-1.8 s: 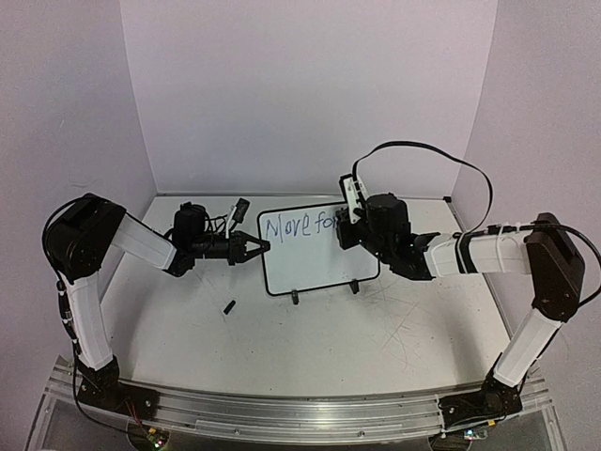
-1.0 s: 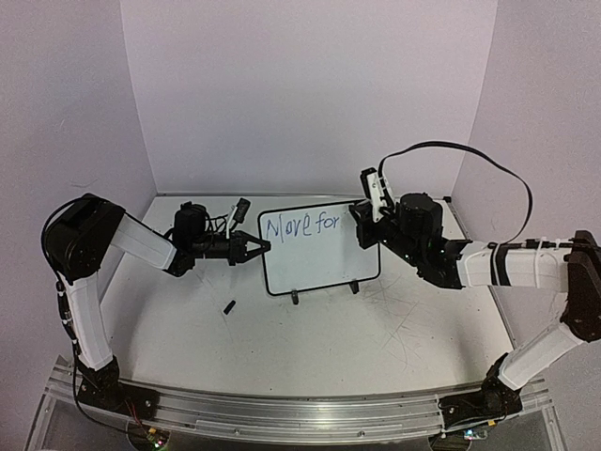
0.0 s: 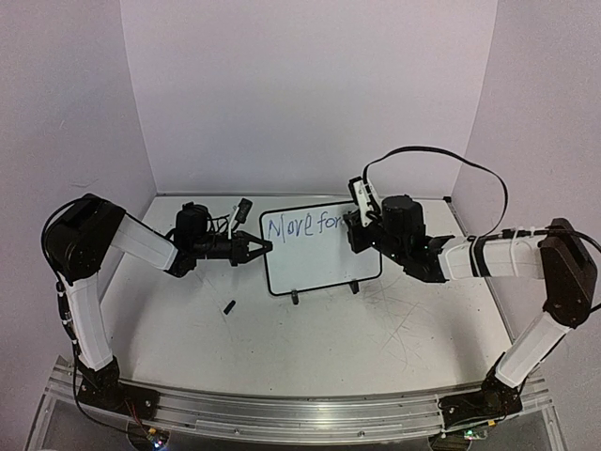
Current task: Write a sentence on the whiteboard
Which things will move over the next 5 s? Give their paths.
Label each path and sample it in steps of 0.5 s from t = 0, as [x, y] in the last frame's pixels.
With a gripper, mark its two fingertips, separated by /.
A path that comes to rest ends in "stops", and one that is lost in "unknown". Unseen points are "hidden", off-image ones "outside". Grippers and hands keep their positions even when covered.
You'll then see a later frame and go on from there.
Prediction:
marker pen: [347, 218] [346, 212] [346, 209] [348, 222] [349, 210] [352, 220] [353, 210] [360, 208] stops
right gripper: [344, 219]/[347, 215] [343, 213]/[346, 210] [342, 210]/[346, 207] [345, 222]/[349, 219] [346, 210]/[350, 207] [349, 220]/[353, 217] [350, 211]/[354, 208] [357, 208]/[360, 206] stops

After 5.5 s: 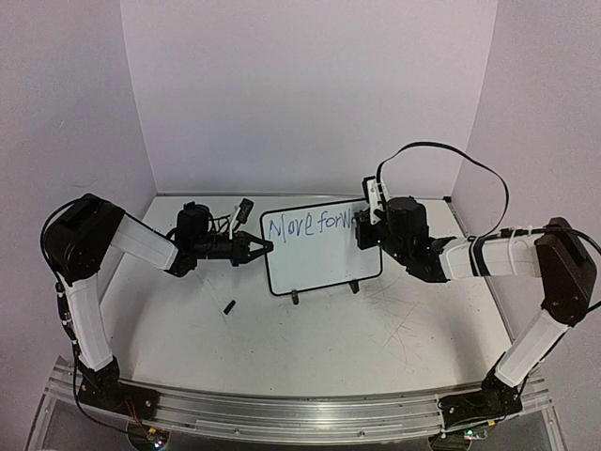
marker pen: [359, 215] [360, 213] [361, 209] [362, 214] [364, 210] [366, 206] [365, 208] [366, 215] [367, 209] [373, 206] [375, 209]
right gripper: [356, 216]/[360, 213] [357, 214]/[361, 211] [358, 210]/[362, 207] [359, 214]/[363, 211] [361, 210]/[364, 208] [362, 207]/[366, 204] [362, 208]/[365, 205] [363, 215]/[367, 212] [364, 209]/[368, 206] [370, 206]/[374, 203] [373, 209]/[376, 206]

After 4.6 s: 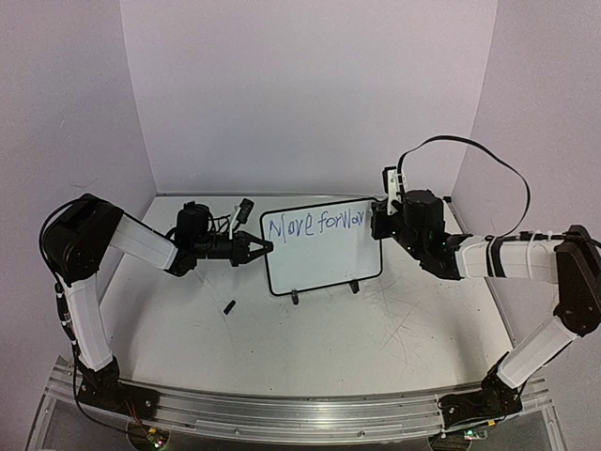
marker pen: [375, 206] [376, 210] [372, 212] [371, 213] [372, 215] [373, 202] [374, 199] [376, 213] [367, 216] [357, 219] [343, 222]
right gripper: [372, 206]/[376, 203] [373, 210]/[377, 207] [369, 212]/[373, 209] [368, 213]/[372, 210] [369, 215]/[373, 212] [371, 203]/[375, 200] [372, 200]/[376, 197] [373, 213]/[377, 210] [363, 217]/[366, 213] [352, 220]/[355, 216] [339, 222]/[342, 219]

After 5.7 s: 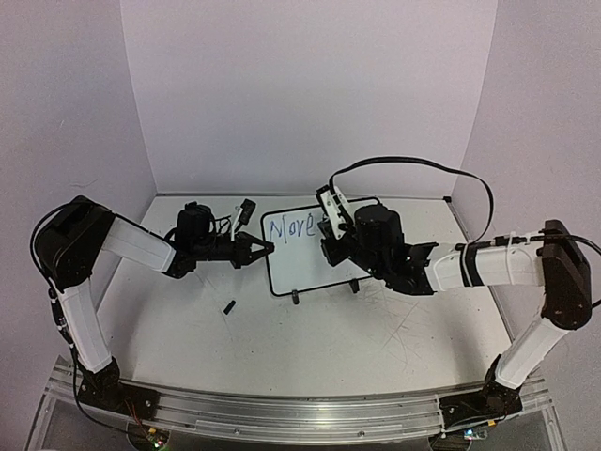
marker pen: [323, 225] [323, 226] [307, 232] [294, 239] [290, 243] [286, 247] [287, 249] [289, 248] [291, 252] [294, 258] [294, 261]
right gripper: [318, 226]/[322, 223] [318, 227]/[322, 223] [303, 233]/[306, 229] [290, 240]/[292, 235] [285, 244]/[288, 239] [282, 248]/[285, 243] [283, 250]/[287, 245] [285, 249]/[289, 245] [287, 253]/[291, 250] [290, 259]/[294, 256] [291, 262]/[294, 258]

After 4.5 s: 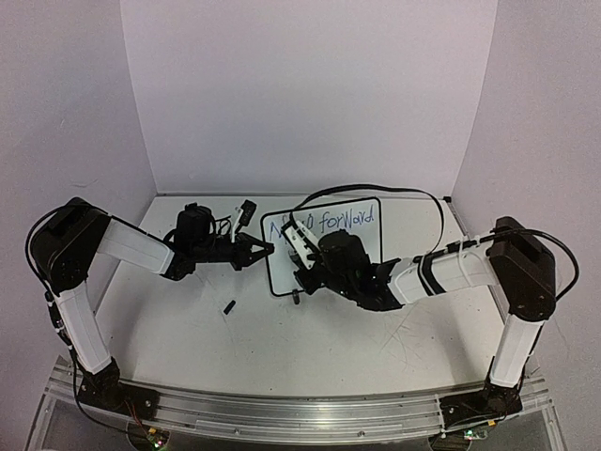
marker pen: [294, 258] [294, 261] [294, 264] [295, 253] [303, 256] [295, 257] [298, 258] [300, 258] [304, 255] [307, 252] [310, 249]
right gripper: [290, 259]/[294, 256] [291, 262]/[294, 258] [291, 264]/[295, 260] [291, 253]/[295, 250] [298, 256]/[302, 252] [291, 258]/[295, 255] [294, 259]/[298, 255] [298, 259]/[301, 256] [301, 256]/[304, 252] [303, 253]/[307, 249] [306, 250]/[310, 246]

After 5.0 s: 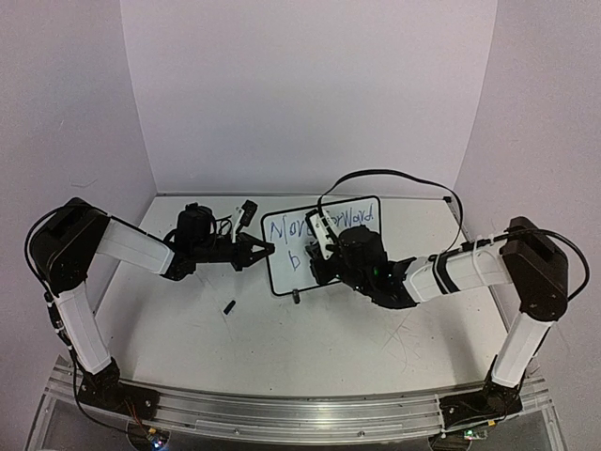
marker pen: [310, 249] [306, 249] [305, 253] [306, 258] [308, 256] [309, 252] [307, 249] [311, 245] [314, 242] [314, 240] [314, 237]
right gripper: [306, 250]/[310, 246] [303, 250]/[306, 246] [302, 254]/[306, 250] [303, 258]/[307, 255] [305, 256]/[308, 253] [305, 253]/[309, 249] [303, 250]/[307, 246] [307, 246]/[311, 242] [310, 243]/[314, 239] [310, 241]/[314, 237] [310, 238]/[314, 234]

